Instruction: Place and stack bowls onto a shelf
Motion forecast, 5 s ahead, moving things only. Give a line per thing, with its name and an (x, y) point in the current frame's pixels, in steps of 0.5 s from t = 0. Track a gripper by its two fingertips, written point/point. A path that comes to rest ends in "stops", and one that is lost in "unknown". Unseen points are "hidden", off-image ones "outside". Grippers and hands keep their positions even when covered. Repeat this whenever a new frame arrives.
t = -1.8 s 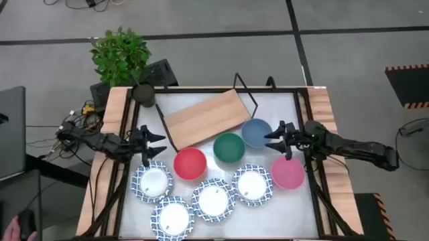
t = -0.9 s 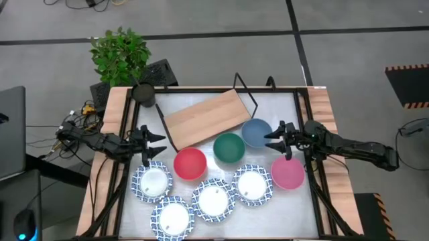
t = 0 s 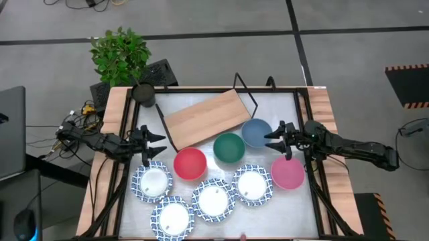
robot's left gripper: (165, 138)/(167, 147) (165, 138)/(167, 147) (165, 138)/(167, 147) (165, 138)/(167, 147) (164, 134)/(166, 142) (163, 131)/(166, 139) (162, 130)/(165, 137) stops
robot's right gripper: (265, 145)/(264, 137) (265, 145)/(264, 137) (265, 145)/(264, 137) (264, 142)/(264, 134) (264, 136)/(265, 128) (265, 131)/(266, 125) (274, 122)/(277, 115) (275, 123)/(283, 120) (268, 126)/(276, 122) (269, 129)/(274, 127) (274, 126)/(274, 126)

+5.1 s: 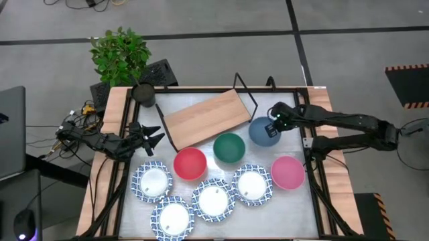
blue bowl: (265, 132) (243, 120) (220, 115) (198, 119) (188, 120) stops
blue and white patterned bowl: (152, 182) (152, 182) (152, 182) (152, 182) (152, 182) (152, 182) (152, 182) (152, 182) (147, 186) (144, 188) (144, 188)
robot's left gripper: (160, 127)/(164, 134) (160, 127)/(164, 134) (160, 127)/(164, 133) (160, 127)/(164, 133) (160, 127)/(164, 133) (160, 127)/(164, 133) (161, 128)/(164, 134) (165, 147)/(167, 153) (161, 163)/(164, 170) (152, 160)/(154, 168) (149, 161)/(151, 170)
robot's right gripper: (273, 125)/(274, 125) (259, 107)/(260, 106) (218, 103)/(219, 102) (197, 111)/(198, 110) (195, 112)/(196, 111) (193, 111)/(195, 109) (194, 107)/(199, 100) (219, 108)/(222, 99) (221, 114)/(224, 105) stops

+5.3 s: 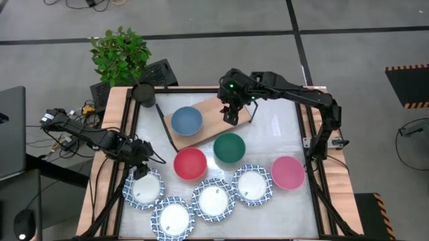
blue and white patterned bowl: (144, 188) (144, 188) (144, 188) (148, 185) (158, 179) (172, 156) (183, 127) (184, 119) (187, 120) (194, 117) (213, 102)
red bowl: (190, 164) (190, 164) (190, 164) (190, 164) (195, 160) (198, 158) stops
robot's left gripper: (148, 161)/(150, 170) (149, 163)/(150, 172) (147, 167)/(147, 173) (147, 169)/(148, 169) (157, 162)/(157, 162) (161, 146)/(161, 146) (167, 116)/(167, 116) (170, 112)/(170, 112) (171, 113)/(171, 113) (169, 112)/(175, 118) (166, 109)/(176, 118)
robot's right gripper: (221, 112)/(223, 103) (221, 112)/(223, 103) (221, 112)/(223, 103) (221, 112)/(223, 103) (221, 112)/(223, 103) (219, 114)/(222, 105) (203, 125)/(204, 114) (199, 119)/(201, 107) (203, 108)/(204, 106) (205, 105)/(205, 103) (225, 89)/(226, 88)

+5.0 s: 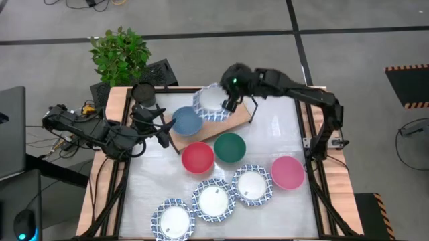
blue and white patterned bowl: (213, 102) (222, 90) (220, 101) (220, 107) stops
robot's left gripper: (166, 109)/(176, 118) (165, 110)/(175, 119) (163, 111)/(173, 120) (165, 114)/(174, 122) (165, 114)/(174, 122) (163, 116)/(173, 124) (164, 121)/(172, 129) (164, 120)/(172, 129) (162, 118)/(171, 126) stops
robot's right gripper: (225, 89)/(226, 88) (231, 80)/(232, 79) (226, 94)/(227, 93) (228, 96)/(229, 94) (227, 96)/(230, 90) (230, 91)/(234, 84) (242, 99)/(246, 91) (265, 132)/(269, 122) (256, 161)/(259, 152) (256, 169)/(258, 161) (253, 171)/(254, 164)

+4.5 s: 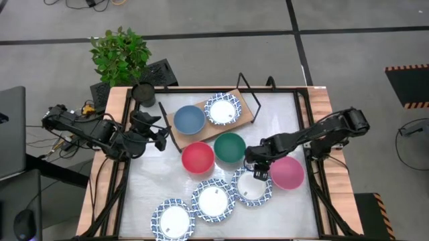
blue and white patterned bowl: (252, 185) (251, 183) (251, 181) (252, 182) (249, 172) (239, 134) (227, 94) (222, 95) (223, 99) (224, 103) (224, 104)
robot's right gripper: (256, 169)/(258, 161) (253, 171)/(254, 164) (254, 167)/(254, 167) (255, 167)/(255, 166) (252, 159)/(251, 158) (243, 118)/(243, 117) (236, 81)/(236, 80) (231, 84)/(231, 84) (233, 90)/(233, 89) (232, 93)/(233, 92) (232, 95)/(233, 94)

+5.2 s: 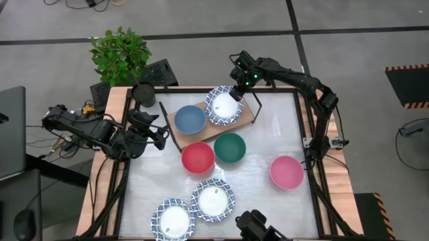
robot's left gripper: (160, 115)/(170, 124) (160, 115)/(170, 124) (160, 115)/(170, 124) (160, 116)/(170, 125) (160, 117)/(170, 126) (161, 118)/(170, 126) (161, 119)/(170, 128) (162, 124)/(171, 132) (165, 125)/(173, 133) stops
robot's right gripper: (232, 96)/(234, 94) (232, 95)/(236, 91) (232, 90)/(236, 84) (219, 82)/(222, 78) (218, 89)/(220, 85) (227, 89)/(230, 84) (238, 110)/(239, 105) (224, 147)/(224, 142) (217, 166)/(217, 156) (218, 171)/(219, 162) (222, 174)/(224, 165)

